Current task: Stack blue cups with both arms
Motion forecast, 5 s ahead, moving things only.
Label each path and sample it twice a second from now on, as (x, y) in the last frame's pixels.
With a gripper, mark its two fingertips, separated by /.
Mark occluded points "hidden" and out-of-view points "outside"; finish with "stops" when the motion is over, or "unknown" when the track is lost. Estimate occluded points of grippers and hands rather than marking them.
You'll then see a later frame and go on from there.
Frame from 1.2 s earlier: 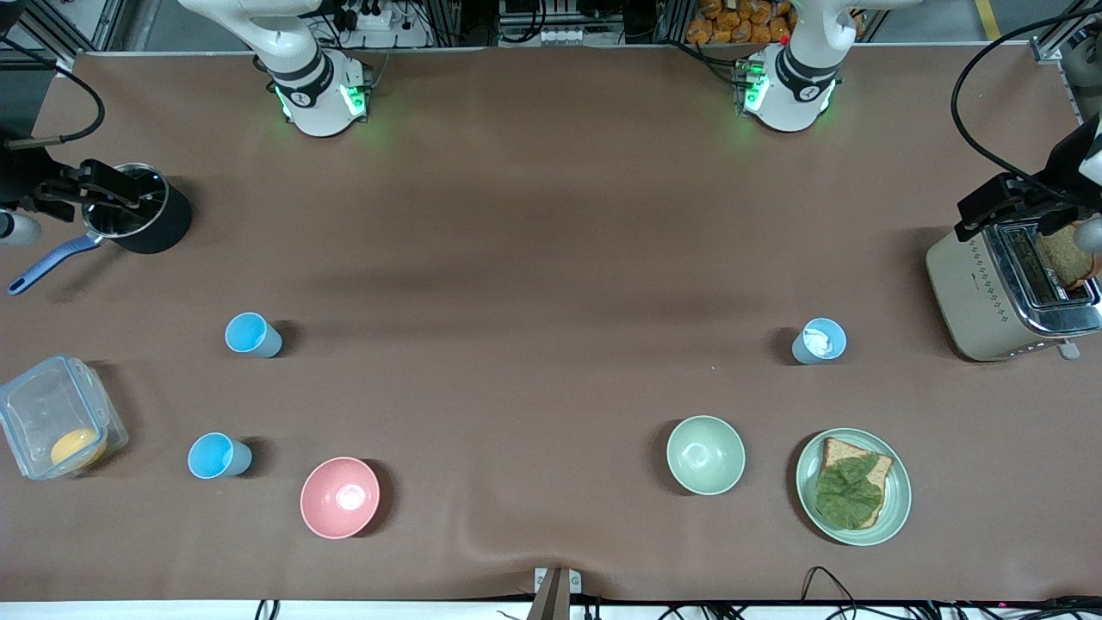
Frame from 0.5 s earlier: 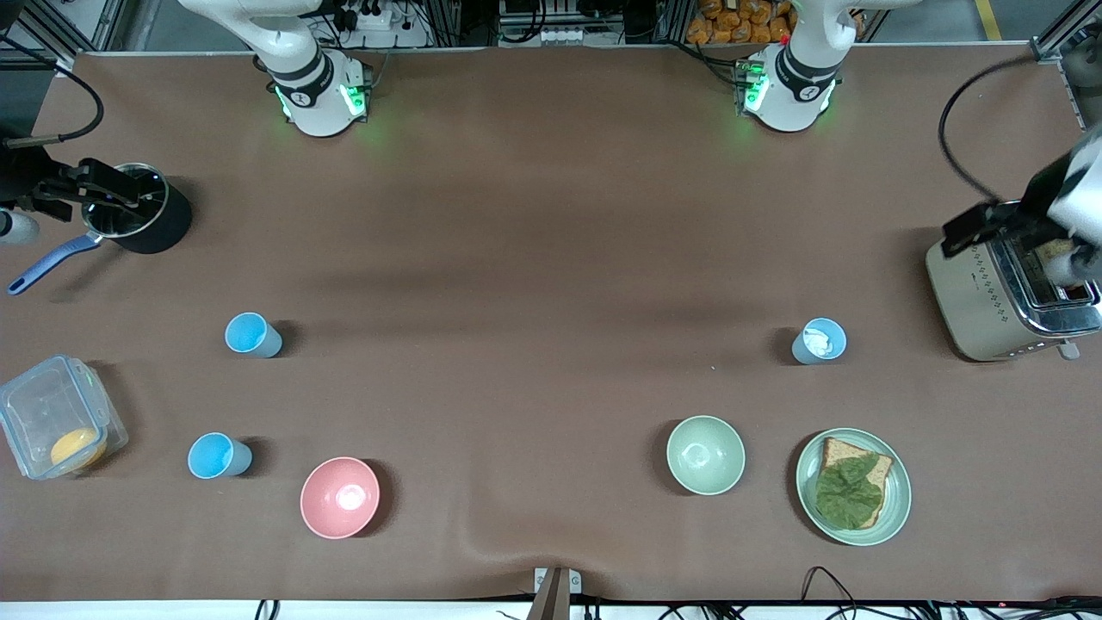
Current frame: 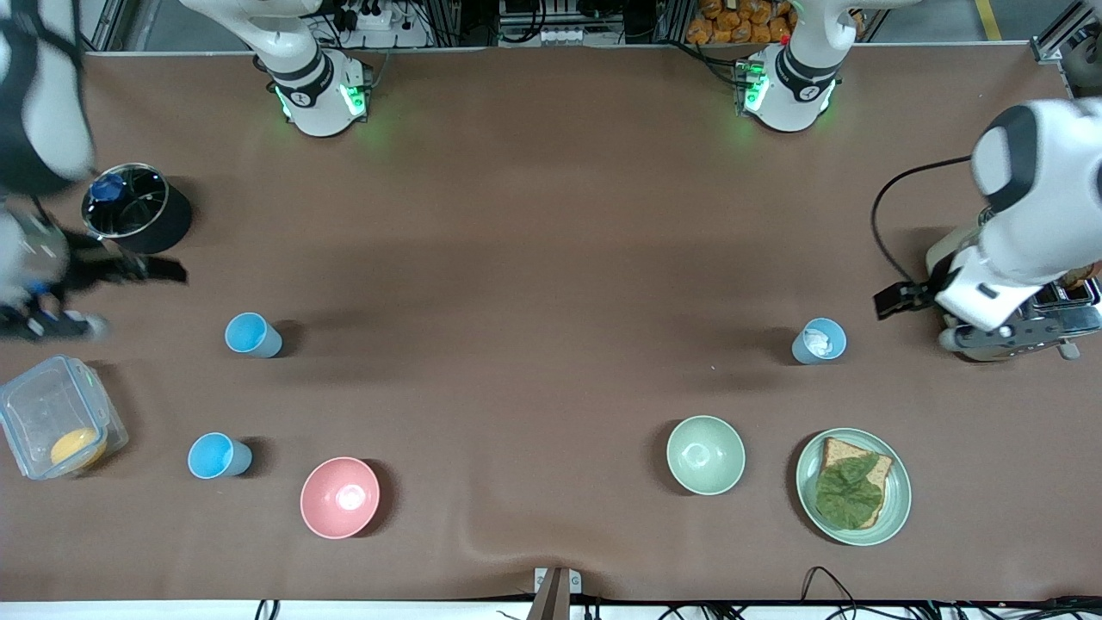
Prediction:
blue cup: (253, 336) (253, 336) (253, 336) (255, 335) (255, 324) (285, 287) (316, 250) (411, 219) (482, 214) (526, 217) (530, 248)
blue cup with white contents: (820, 341) (820, 341) (820, 341) (817, 341) (773, 334) (662, 304) (552, 273) (532, 269) stops
robot's left gripper: (883, 315)/(940, 309) (843, 323)/(892, 318) (828, 330)/(874, 326) (829, 333)/(849, 331) (785, 332)/(787, 332) (661, 301)/(662, 301) (555, 263)/(556, 263) (537, 273)/(558, 266) (572, 280)/(618, 257) (693, 268)/(742, 237) (846, 230)/(907, 205)
robot's right gripper: (123, 275)/(182, 274) (179, 332)/(229, 332) (206, 335)/(250, 335) (226, 335)/(247, 335) (232, 323)/(234, 323) (229, 282)/(231, 282) (289, 247)/(291, 247) (394, 217)/(396, 217) (461, 213)/(462, 213) (506, 215)/(508, 214) (514, 238)/(515, 237)

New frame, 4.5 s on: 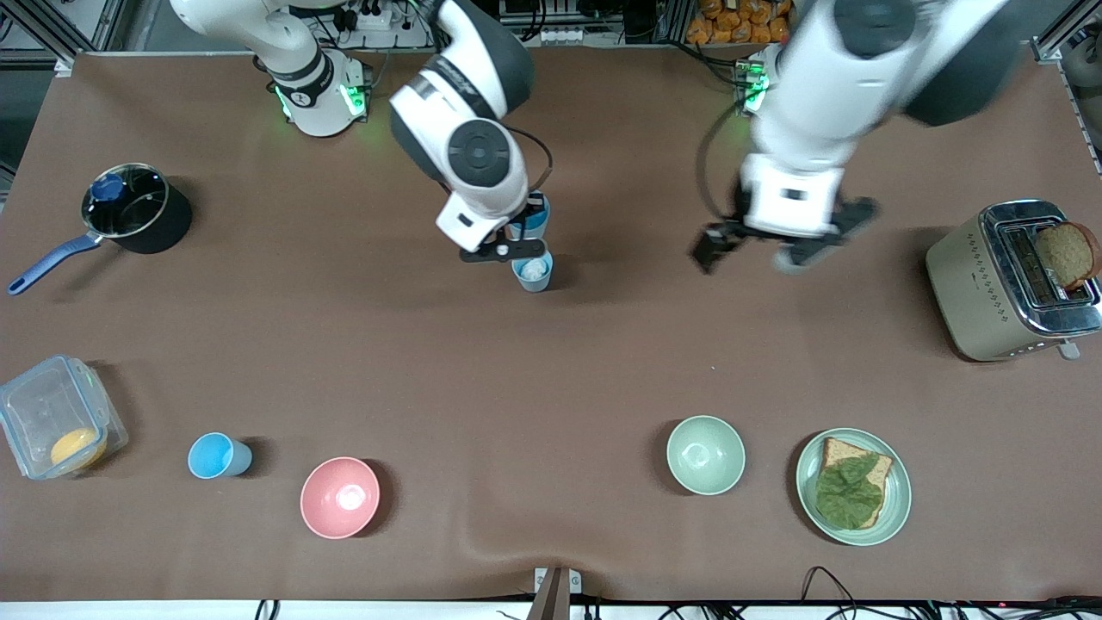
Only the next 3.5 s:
blue cup: (529, 217) (530, 251) (530, 258) stops
robot's left gripper: (706, 269)/(755, 238) (855, 226)/(917, 201) (905, 223)/(970, 203) (906, 222)/(973, 204) (887, 218)/(955, 203) (892, 219)/(959, 202) stops
robot's right gripper: (508, 215)/(509, 215) (514, 239)/(515, 239) (515, 249)/(517, 249) (486, 252)/(515, 250) (340, 291)/(394, 282) (215, 294)/(270, 289) (146, 267)/(206, 264) (85, 226)/(152, 225)

